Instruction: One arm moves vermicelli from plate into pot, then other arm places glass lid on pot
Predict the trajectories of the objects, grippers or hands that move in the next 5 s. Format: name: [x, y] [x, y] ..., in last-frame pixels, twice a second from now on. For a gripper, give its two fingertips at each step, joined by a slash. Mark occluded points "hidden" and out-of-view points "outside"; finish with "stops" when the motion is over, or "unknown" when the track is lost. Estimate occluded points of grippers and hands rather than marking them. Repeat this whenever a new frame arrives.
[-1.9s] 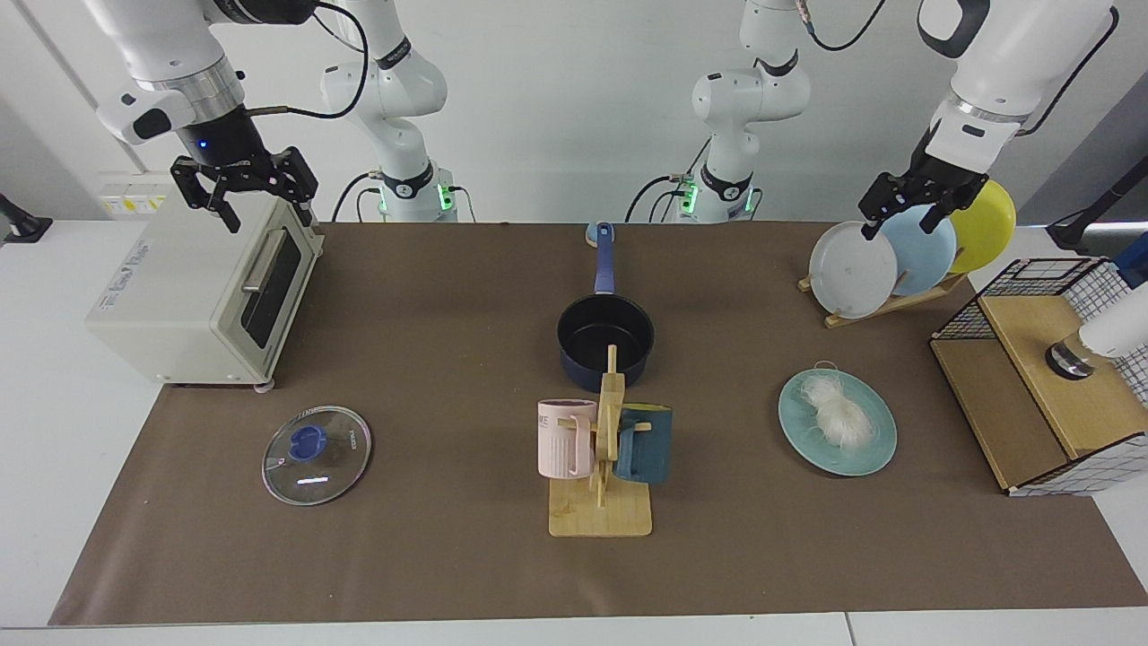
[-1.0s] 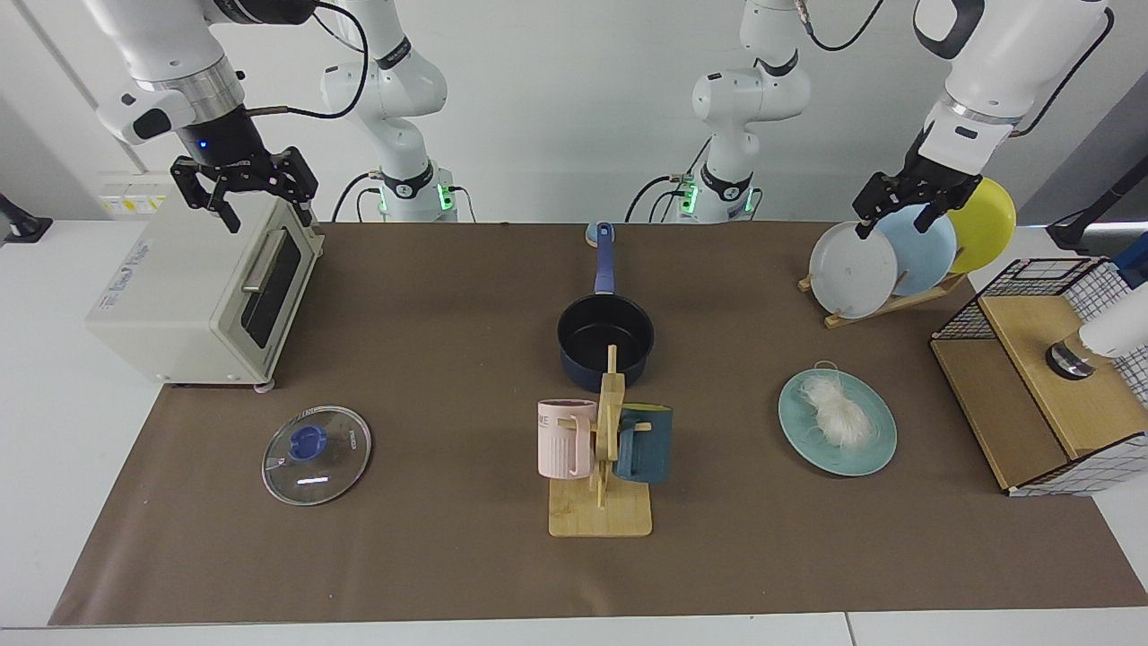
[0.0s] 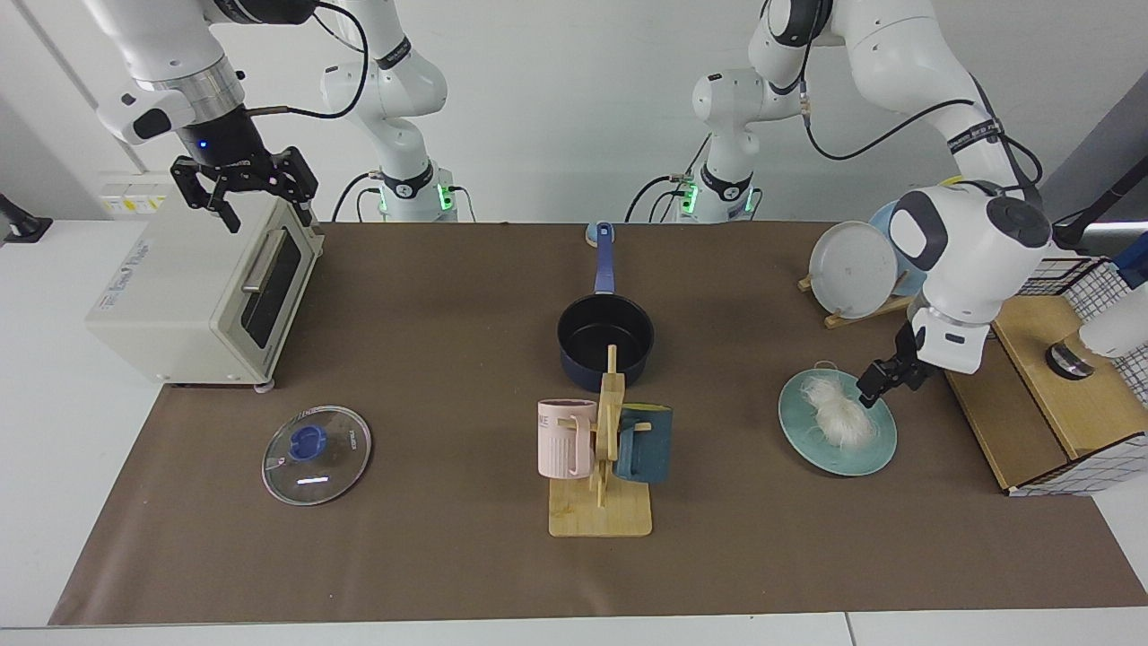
white vermicelli bundle: [836, 411] [836, 411] [837, 411] [840, 400] [830, 369] [689, 309] [601, 292] [601, 303] [600, 324] [597, 329] [592, 327]
robot's left gripper: [864, 408]/[906, 391] [842, 439]/[878, 417] [817, 435]/[855, 419] [822, 422]/[843, 415] [801, 369]/[821, 363] [646, 312]/[667, 308] [581, 295]/[602, 292] [584, 320]/[603, 317] [583, 330]/[602, 327] [580, 337]/[603, 333] [582, 339]/[625, 328]
robot's right gripper: [242, 231]/[308, 225] [242, 231]/[308, 225] [246, 229]/[311, 223] [233, 271]/[299, 268] [245, 370]/[308, 368] [281, 432]/[336, 430] [283, 441]/[336, 439] [286, 447]/[339, 444] [300, 453]/[330, 451] [303, 457]/[329, 455] [311, 440]/[337, 437]

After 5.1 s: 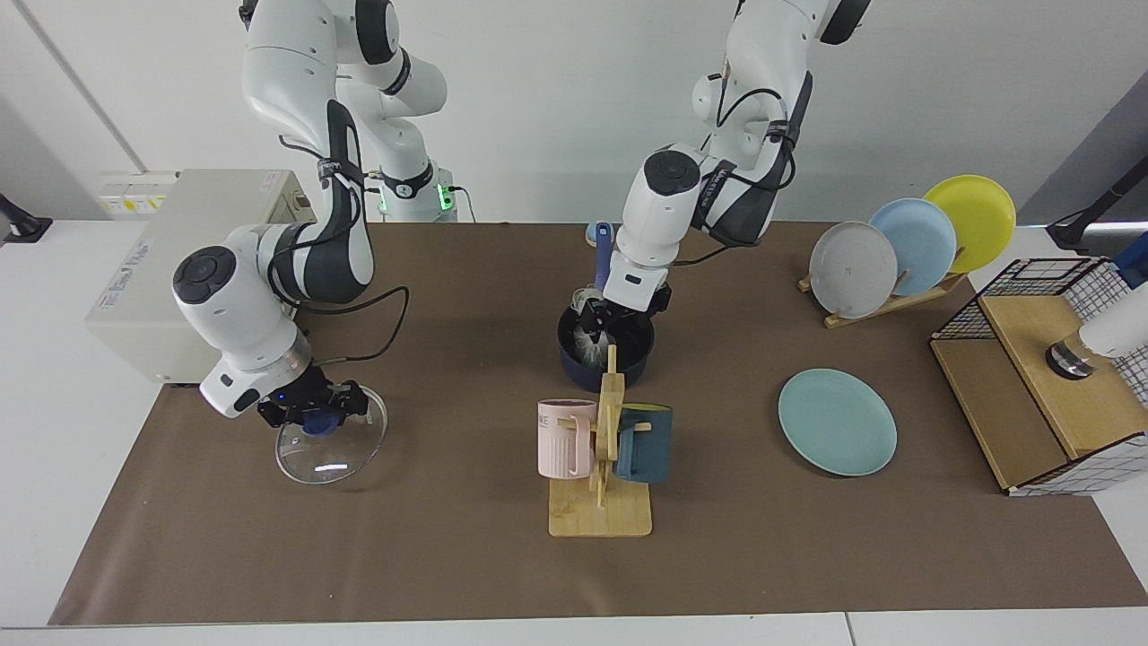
glass lid with blue knob: [330, 434] [404, 407] [508, 361] [537, 332] [575, 304] [584, 298] [594, 306] [601, 319] [604, 324] stops
robot's left gripper: [595, 340]/[639, 327] [661, 318]/[709, 300] [815, 233]/[867, 221] [865, 221]/[917, 212] [856, 230]/[908, 222] stops
robot's right gripper: [322, 430]/[348, 426] [408, 396]/[433, 395] [498, 351]/[523, 352] [538, 315]/[561, 319] [568, 296]/[591, 299] [576, 288]/[600, 291] [585, 296]/[608, 300] [592, 312]/[615, 315] [594, 318]/[617, 321] [598, 322]/[621, 324] [597, 328]/[619, 331]

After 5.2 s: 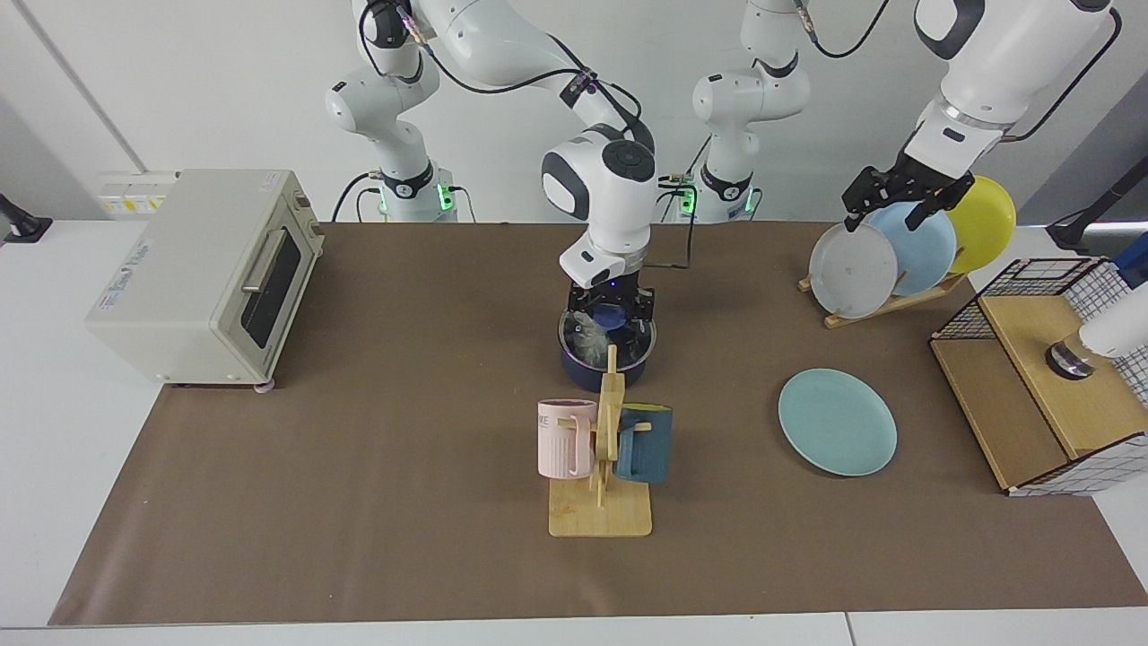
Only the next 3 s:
robot's right gripper: [597, 327]/[620, 330] [594, 327]/[622, 331] [577, 311]/[627, 320] [543, 304]/[599, 309] [415, 326]/[477, 325] [288, 305]/[355, 302] [247, 247]/[314, 247]

